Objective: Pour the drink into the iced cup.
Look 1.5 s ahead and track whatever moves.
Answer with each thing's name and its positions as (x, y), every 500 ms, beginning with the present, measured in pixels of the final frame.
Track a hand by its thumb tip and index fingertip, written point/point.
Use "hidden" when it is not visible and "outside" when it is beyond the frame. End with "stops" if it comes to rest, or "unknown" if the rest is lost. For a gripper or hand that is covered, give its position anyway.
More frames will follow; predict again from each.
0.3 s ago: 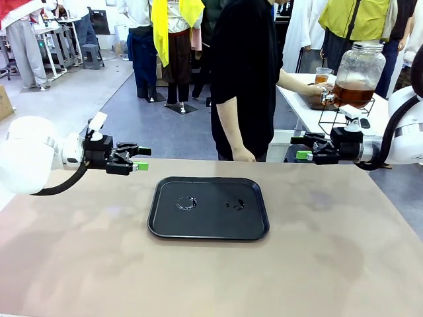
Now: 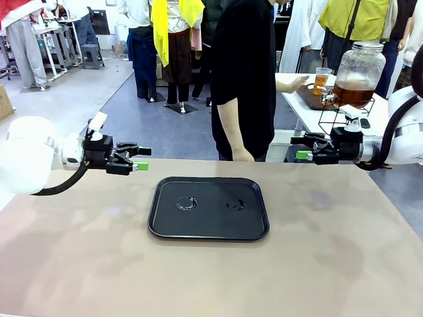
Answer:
hand on the left: (254, 166)/(251, 172) (249, 168)/(245, 175) (249, 169)/(244, 176) (235, 168)/(231, 175)

